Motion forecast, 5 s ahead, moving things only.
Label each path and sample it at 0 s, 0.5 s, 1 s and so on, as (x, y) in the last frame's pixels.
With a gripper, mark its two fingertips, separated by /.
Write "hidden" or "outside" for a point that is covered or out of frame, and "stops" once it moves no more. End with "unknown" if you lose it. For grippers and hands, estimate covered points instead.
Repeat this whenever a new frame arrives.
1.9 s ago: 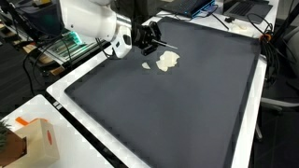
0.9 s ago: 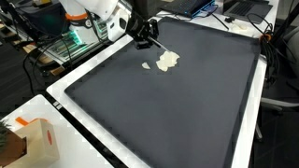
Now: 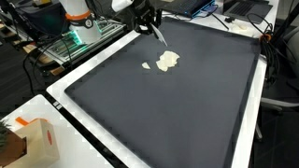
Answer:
white dough scraper: (159, 35) (156, 35) (154, 35) (149, 36) (144, 37) (143, 39) (142, 45) (142, 48) (139, 50) (136, 51) (140, 51)
gripper: (158, 38)/(158, 38) (154, 39)/(155, 39) (152, 39)/(153, 39) (150, 41)/(151, 40) (143, 41)/(143, 41) (141, 43)/(142, 43) (140, 47)/(141, 47) (140, 51)/(141, 52) (137, 52)/(138, 53) (133, 54)/(133, 55) (138, 54)/(138, 54)

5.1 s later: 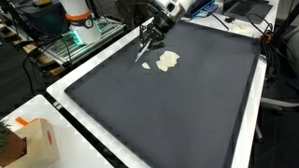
white dough scraper: (143, 51) (149, 49) (154, 47) (159, 43) (160, 38) (160, 36) (160, 37) (161, 38) (161, 39) (163, 42) (163, 49)
gripper: (140, 53)/(140, 54) (146, 51)/(146, 52) (151, 49)/(151, 50) (156, 45)/(157, 45) (157, 42)/(158, 42) (158, 40)/(159, 40) (159, 41)/(159, 40) (159, 43)/(159, 42) (159, 43)/(159, 43) (161, 45)/(161, 44) (162, 54)/(162, 54)

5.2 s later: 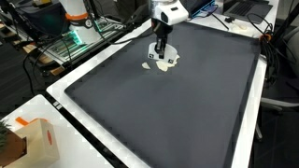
white dough scraper: (163, 53) (166, 58) (165, 58) (164, 59) (164, 60) (168, 60) (171, 60) (173, 60) (174, 61) (168, 61) (164, 61)
small irregular dough piece: (163, 68) (163, 68) (163, 68) (163, 68) (163, 68) (166, 69) (168, 70) (169, 70) (171, 70) (167, 70) (164, 70)
gripper: (161, 58)/(161, 58) (165, 62)/(165, 62) (165, 63)/(165, 63) (164, 64)/(164, 64) (163, 65)/(164, 64) (165, 65)/(165, 64) (171, 66)/(171, 65) (174, 66)/(174, 65) (173, 66)/(173, 65) (167, 66)/(167, 66) (164, 67)/(164, 66)

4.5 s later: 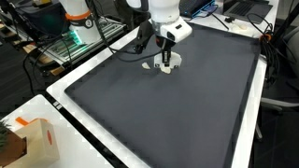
white dough scraper: (168, 61) (164, 61) (161, 61) (157, 61) (154, 61) (157, 56) (158, 47) (158, 38) (156, 34) (156, 36) (154, 42)
small irregular dough piece: (166, 70) (164, 70) (163, 71) (161, 72) stops
gripper: (167, 66)/(167, 66) (164, 67)/(164, 66) (158, 67)/(158, 67) (154, 67)/(154, 67) (154, 66)/(154, 65) (157, 62)/(157, 61) (160, 54)/(160, 53) (156, 43)/(156, 42) (155, 39)/(156, 39) (155, 39)/(156, 39) (151, 47)/(152, 47)

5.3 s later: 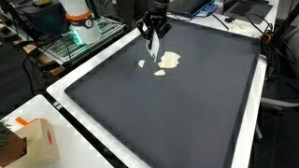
white dough scraper: (153, 46) (147, 50) (144, 52) (142, 56) (141, 60) (146, 59) (149, 58) (152, 55) (155, 53) (161, 50) (167, 46)
gripper: (150, 49)/(151, 49) (144, 51)/(145, 51) (142, 54)/(143, 55) (139, 57)/(140, 57) (139, 60)/(139, 61) (142, 61)/(142, 62) (146, 60)/(146, 60) (149, 56)/(150, 57) (152, 55)/(153, 55) (158, 54)/(158, 54) (165, 50)/(165, 49)

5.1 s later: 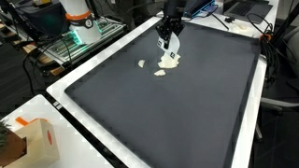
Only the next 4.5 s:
white dough scraper: (169, 45) (171, 44) (173, 43) (174, 44) (169, 47) (167, 49) (165, 51) stops
gripper: (166, 49)/(167, 48) (168, 46)/(169, 46) (170, 45)/(170, 44) (170, 46)/(170, 46) (166, 48)/(167, 47) (163, 49)/(164, 49) (163, 52)/(163, 52) stops

